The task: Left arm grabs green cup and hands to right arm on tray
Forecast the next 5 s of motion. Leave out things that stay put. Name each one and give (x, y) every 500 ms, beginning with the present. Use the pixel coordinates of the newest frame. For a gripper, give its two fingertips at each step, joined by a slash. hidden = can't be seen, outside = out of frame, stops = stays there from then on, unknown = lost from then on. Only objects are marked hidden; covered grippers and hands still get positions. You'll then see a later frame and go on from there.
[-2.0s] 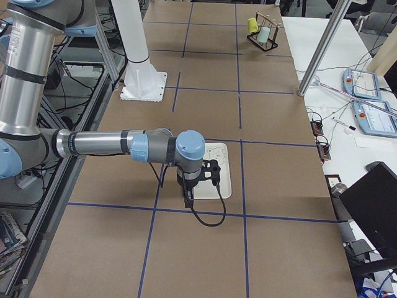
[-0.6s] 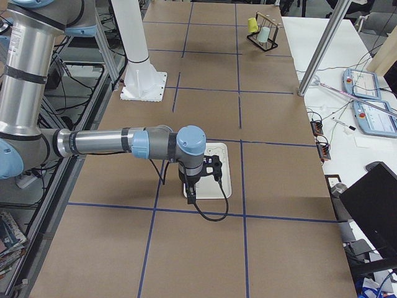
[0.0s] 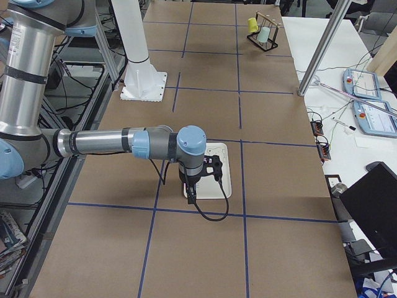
pale green cup: (264, 35) (264, 35) (264, 35) (264, 35) (264, 35) (264, 35) (263, 32) (262, 24) (261, 17) (257, 18) (247, 26)
left gripper: (192, 204)/(190, 196) (191, 204)/(190, 196) (191, 204)/(190, 196) (191, 205)/(190, 197) (191, 205)/(190, 197) (191, 205)/(190, 197) (191, 205)/(190, 197) (192, 204)/(191, 196) (193, 203)/(192, 195) (199, 187)/(198, 181) (205, 142)/(204, 144)
right gripper: outside outside outside (262, 33)/(265, 29) (262, 34)/(264, 30) (262, 35)/(264, 31) (261, 33)/(263, 29) (260, 25)/(263, 21) (259, 18)/(262, 14) (256, 19)/(257, 16) (247, 26)/(246, 23)

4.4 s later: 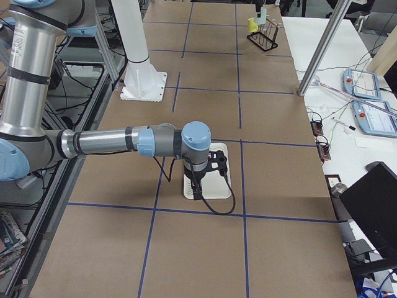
pale green cup: (260, 16) (250, 24) (240, 32) (232, 39) (214, 37) (208, 37) (202, 37) stops
left gripper: (198, 199)/(196, 192) (204, 154)/(203, 154) (210, 109)/(209, 116) (215, 72)/(215, 85) (200, 37)/(200, 49) (200, 36)/(199, 47) (199, 35)/(199, 45) (198, 34)/(198, 43) stops
right gripper: (259, 17)/(261, 14) (249, 24)/(250, 21) (240, 30)/(238, 28) (233, 35)/(230, 34) (214, 31)/(213, 36) (208, 30)/(207, 36) (202, 29)/(201, 35) (198, 29)/(198, 35) stops

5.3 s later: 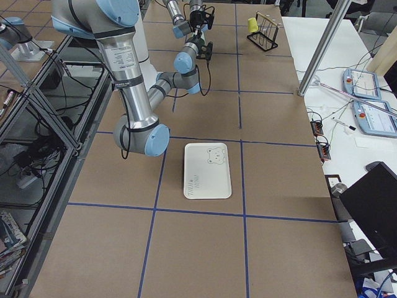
pale green cup: (198, 37) (199, 39) (199, 41) (200, 43) (205, 53) (210, 68) (216, 92) (223, 115) (220, 139) (214, 162) (211, 163)
left gripper: (198, 37)/(198, 40) (199, 38)/(199, 41) (199, 39)/(199, 42) (200, 40)/(200, 43) (205, 53)/(205, 53) (211, 69)/(210, 66) (217, 90)/(216, 88) (222, 112)/(222, 109) (219, 134)/(219, 132) (213, 158)/(212, 155) (211, 159)/(210, 156)
right gripper: (198, 27)/(198, 37) (210, 33)/(208, 42) (221, 38)/(217, 47) (233, 43)/(226, 52) (234, 46)/(229, 48) (234, 48)/(231, 45) outside outside outside outside outside

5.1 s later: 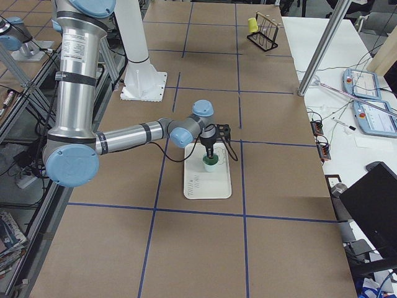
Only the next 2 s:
left gripper: (210, 159)/(210, 156) (214, 164)/(212, 158) (217, 174)/(214, 165) (212, 183)/(210, 175) (208, 193)/(206, 185)

